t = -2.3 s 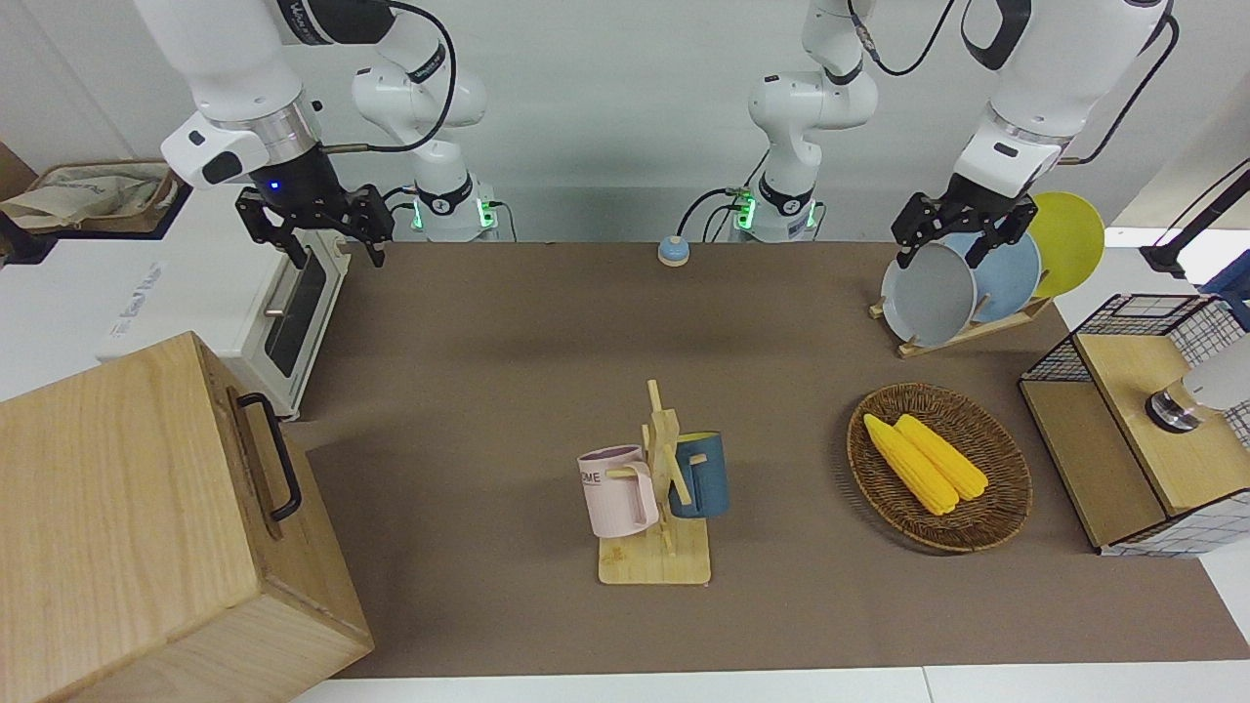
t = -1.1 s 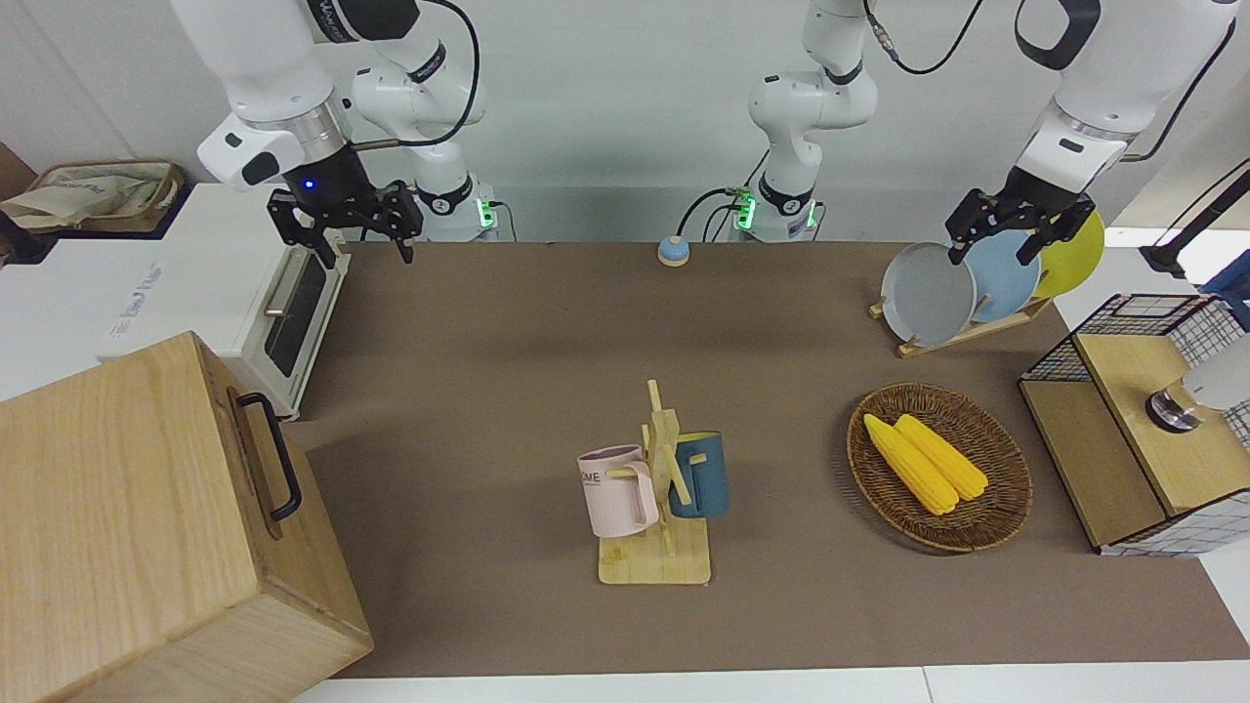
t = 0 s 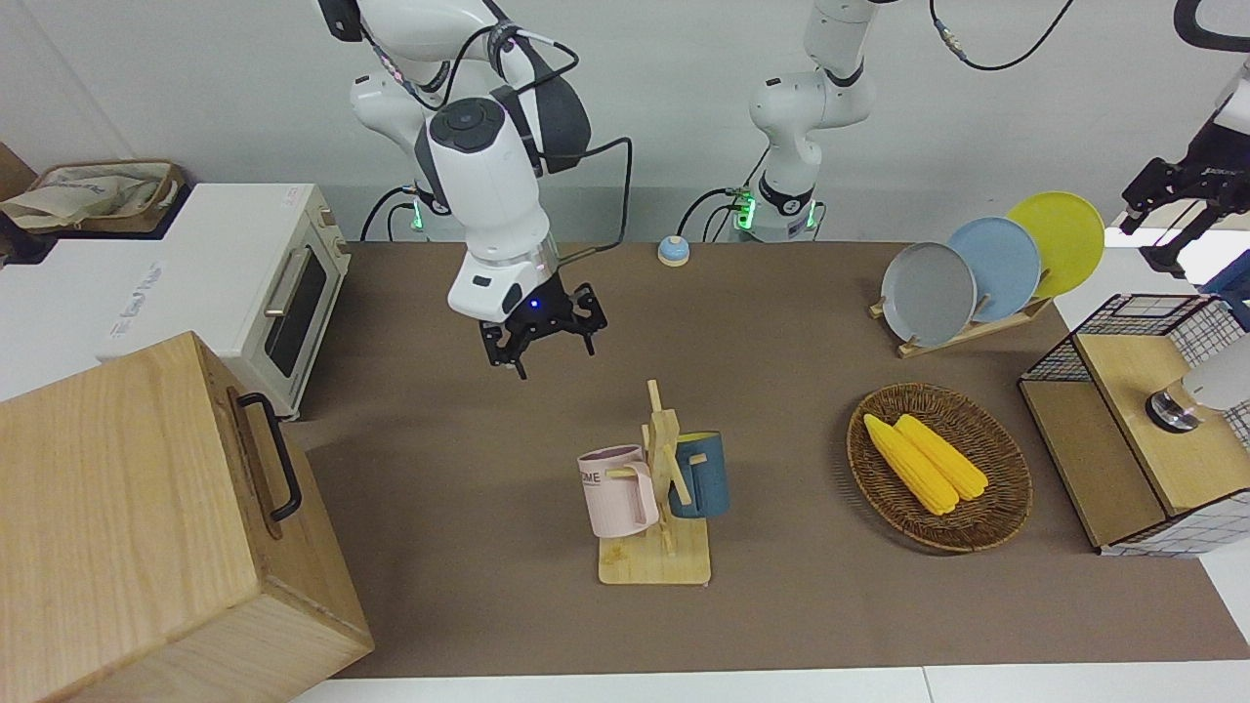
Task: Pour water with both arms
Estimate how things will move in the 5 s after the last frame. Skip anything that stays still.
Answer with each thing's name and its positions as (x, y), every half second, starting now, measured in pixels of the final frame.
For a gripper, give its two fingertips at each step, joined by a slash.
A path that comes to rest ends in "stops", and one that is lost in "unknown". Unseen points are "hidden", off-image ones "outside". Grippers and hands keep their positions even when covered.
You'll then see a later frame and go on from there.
pink mug: (617, 490) (617, 490) (617, 490) (617, 490) (617, 490) (618, 490) (618, 490) (619, 490) (619, 492) (590, 497) (562, 499)
white bottle with metal cap: (1213, 383) (1213, 383) (1213, 383) (1213, 383) (1213, 383) (1213, 383) (1214, 385) (1215, 387) (1231, 387) (1233, 366) (1228, 338)
left gripper: (522, 379)/(592, 353) (547, 445)/(615, 415) (547, 473)/(614, 442) (551, 480)/(606, 452) (559, 481)/(593, 460) (565, 482)/(586, 467) (570, 482)/(585, 470) (576, 482)/(584, 474) (574, 484)/(582, 475) (546, 487)/(554, 477) (519, 488)/(527, 478)
right gripper: (1127, 232)/(1195, 236) (1162, 282)/(1224, 277) (1167, 326)/(1229, 323) (1173, 357)/(1227, 351) (1184, 376)/(1224, 367) (1192, 389)/(1223, 375) (1196, 393)/(1223, 376) (1201, 398)/(1223, 377) (1223, 394)/(1242, 375) (1231, 374)/(1247, 356) (1231, 345)/(1247, 329)

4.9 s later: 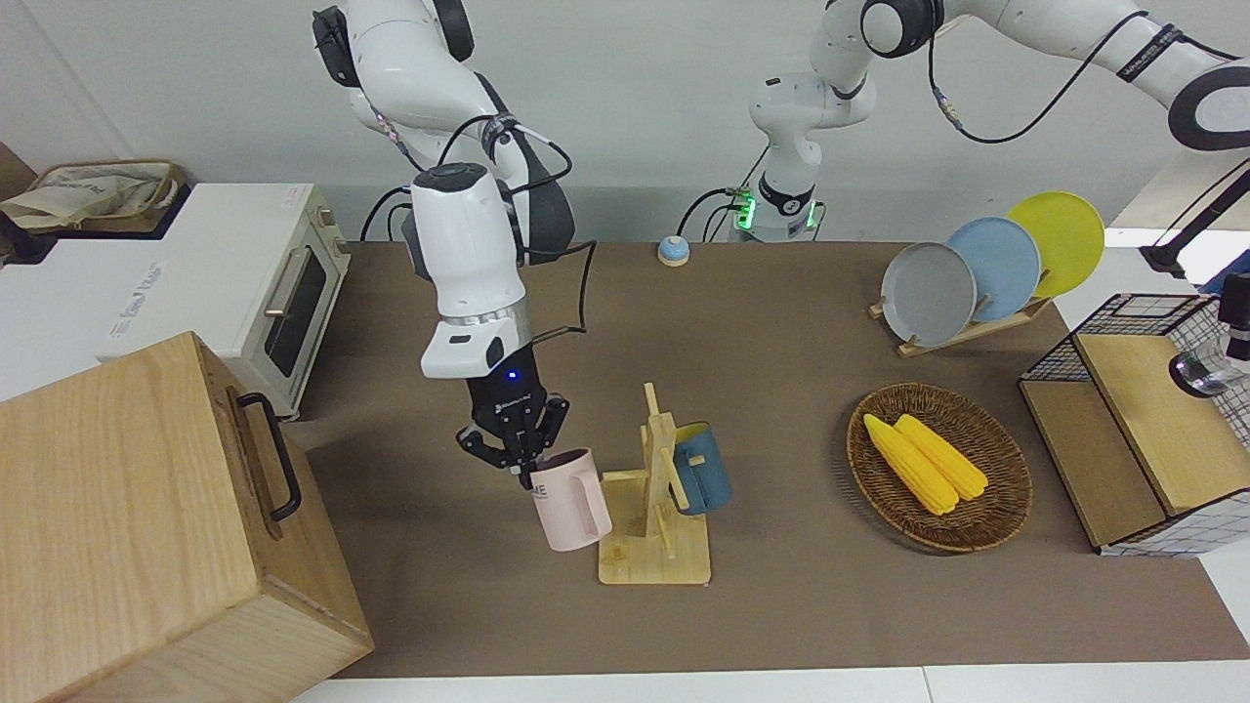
pink mug: (568, 500) (544, 498) (496, 492) (478, 442) (518, 390) (611, 369) (668, 362) (715, 357) (725, 363) stops
white bottle with metal cap: (1234, 351) (1209, 303) (1158, 279) (1053, 269) (990, 259) (937, 258) (887, 257) (847, 256) (841, 257) (831, 257) (810, 255)
left gripper: (525, 488)/(533, 478) (499, 486)/(507, 476) (451, 482)/(459, 473) (440, 435)/(448, 425) (487, 383)/(497, 373) (590, 357)/(600, 350) (650, 346)/(659, 341) (696, 338)/(711, 335) (692, 340)/(731, 339) (670, 331)/(727, 332) (613, 299)/(677, 303)
right gripper: (1236, 359)/(1248, 342) (1211, 310)/(1233, 296) (1119, 303)/(1160, 285) (1014, 291)/(1060, 279) (953, 278)/(1002, 271) (903, 275)/(951, 269) (855, 272)/(904, 267) (816, 270)/(864, 266) (811, 271)/(859, 267) (802, 270)/(849, 267) (781, 267)/(829, 264)

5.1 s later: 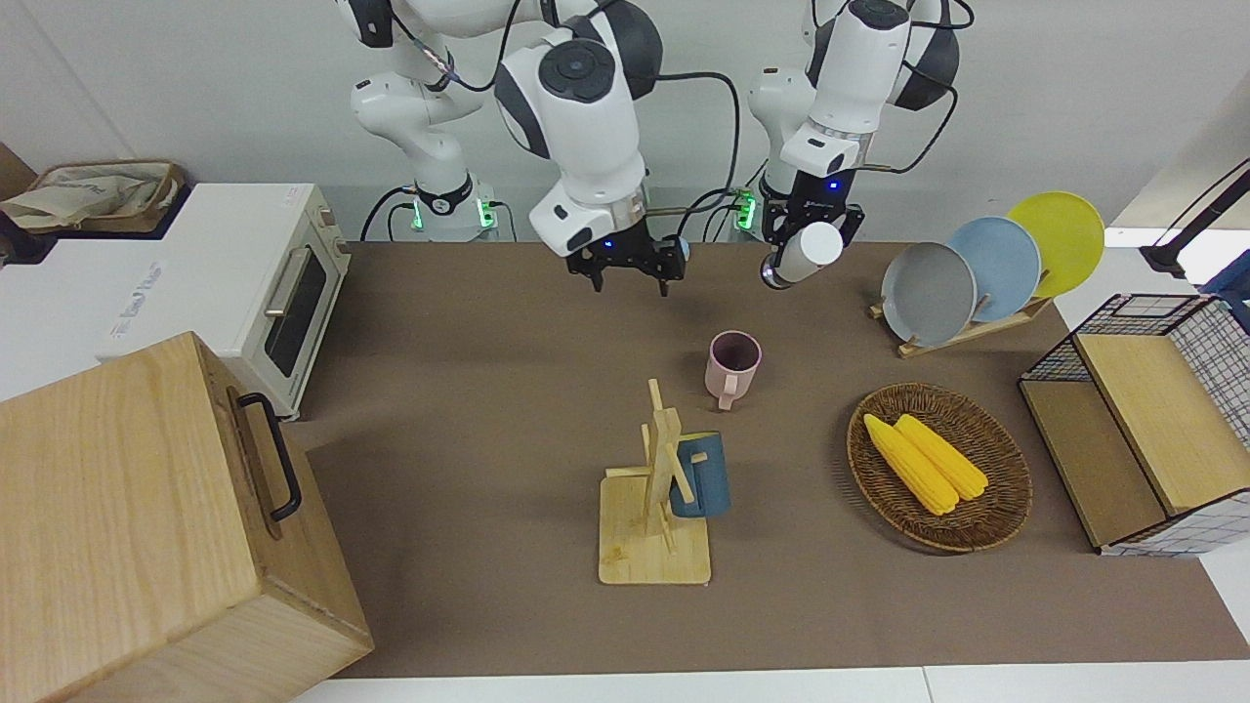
white bottle with metal cap: (805, 254) (769, 252) (756, 261) (748, 276) stops
left gripper: (598, 291)/(664, 295) (478, 277)/(550, 281) (349, 274)/(426, 274) (314, 268)/(392, 270) stops
right gripper: (775, 266)/(824, 264) (741, 262)/(788, 262) (728, 269)/(779, 269) (721, 284)/(772, 282) (719, 287)/(770, 285) (717, 287)/(768, 287) (717, 287)/(767, 287) (717, 287)/(766, 287) (719, 281)/(767, 282) stops

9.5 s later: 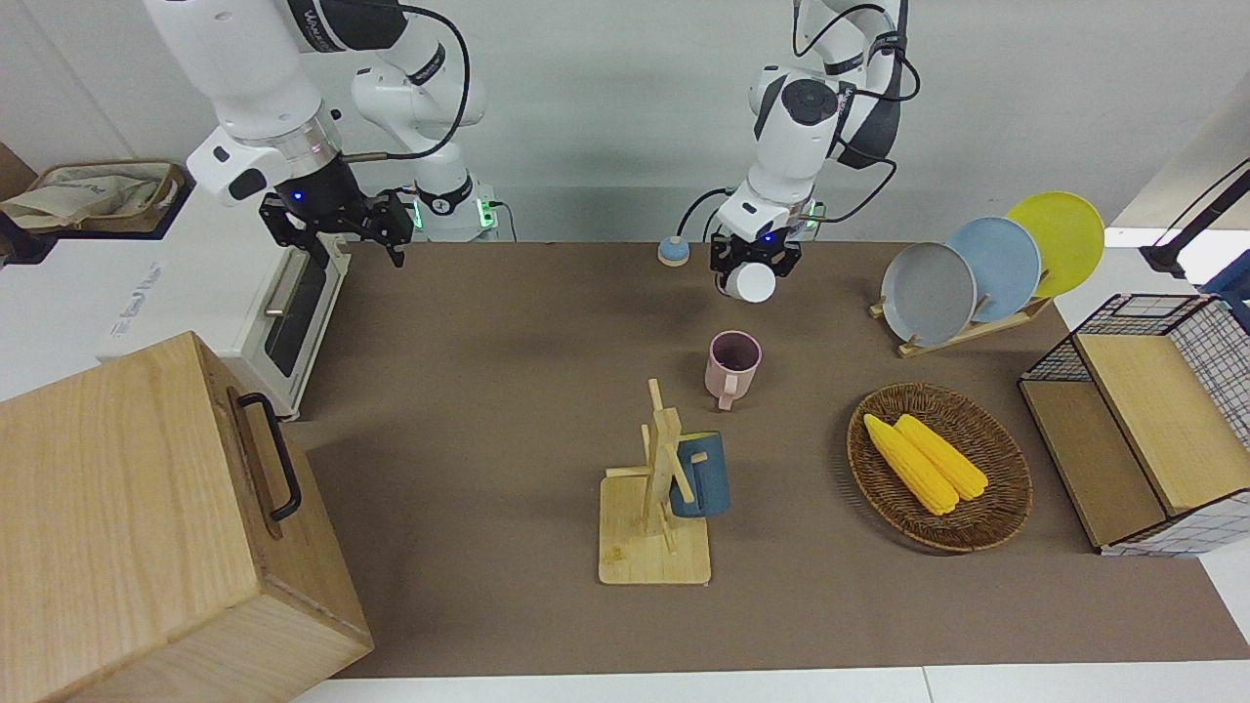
white bottle with metal cap: (750, 281) (765, 283) (844, 305) (968, 319) (1093, 334) (1209, 348) (1222, 368) stops
right gripper: (723, 287)/(774, 285) (737, 293)/(788, 289) (814, 322)/(861, 312) (943, 335)/(984, 323) (1071, 347)/(1108, 334) (1191, 360)/(1223, 344) (1204, 374)/(1232, 358) (1197, 379)/(1227, 362) (1194, 379)/(1227, 363) (1196, 373)/(1234, 357) (1189, 355)/(1233, 340)

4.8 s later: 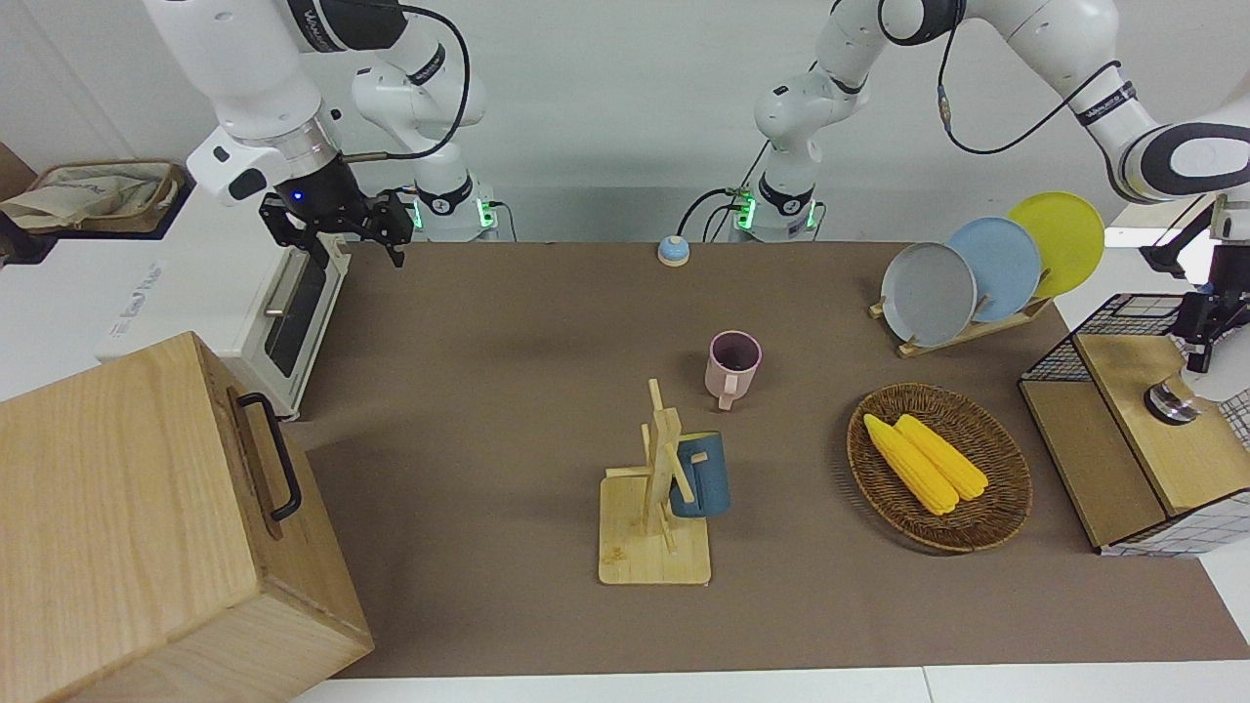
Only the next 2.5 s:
right gripper: (1197, 371)/(1238, 353) (1177, 331)/(1226, 321) (1157, 291)/(1214, 288) (1098, 275)/(1161, 275) (1013, 275)/(1081, 274) (929, 275)/(1000, 274)

